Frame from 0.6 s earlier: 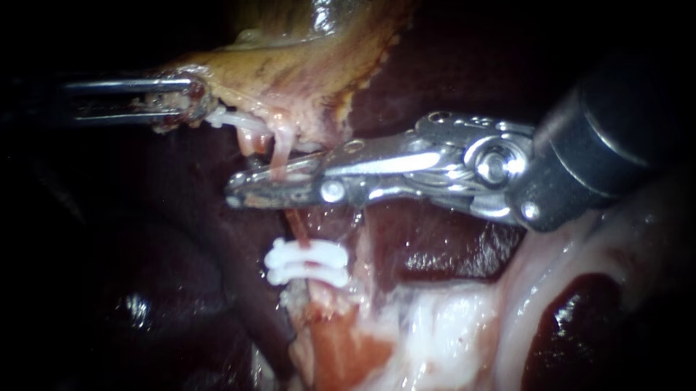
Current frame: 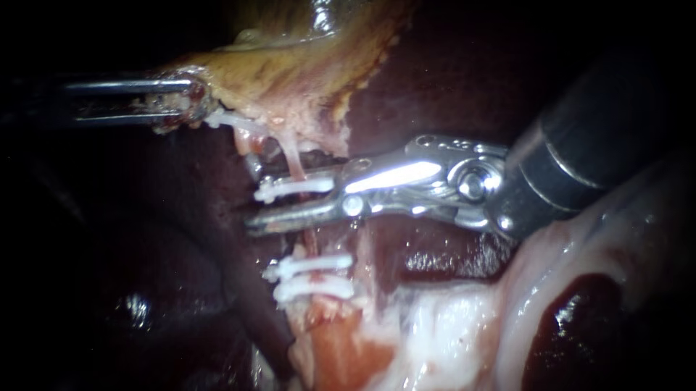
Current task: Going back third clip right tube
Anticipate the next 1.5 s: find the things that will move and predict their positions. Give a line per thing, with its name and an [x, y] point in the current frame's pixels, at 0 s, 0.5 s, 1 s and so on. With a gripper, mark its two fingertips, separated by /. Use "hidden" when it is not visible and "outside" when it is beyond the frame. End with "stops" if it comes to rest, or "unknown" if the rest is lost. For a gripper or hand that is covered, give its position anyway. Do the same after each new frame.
white surgical clip: [294, 189] [295, 175] [307, 175] [322, 179]
yellowish gallbladder: [301, 63] [301, 63] [309, 65] [319, 67]
left gripper: [202, 87]/[200, 113] [203, 87]/[201, 114] [223, 94]/[220, 121] [247, 104]/[243, 130]
right gripper: [259, 172]/[246, 227] [273, 161]/[272, 219] [330, 166]/[330, 230] [397, 175]/[396, 246]

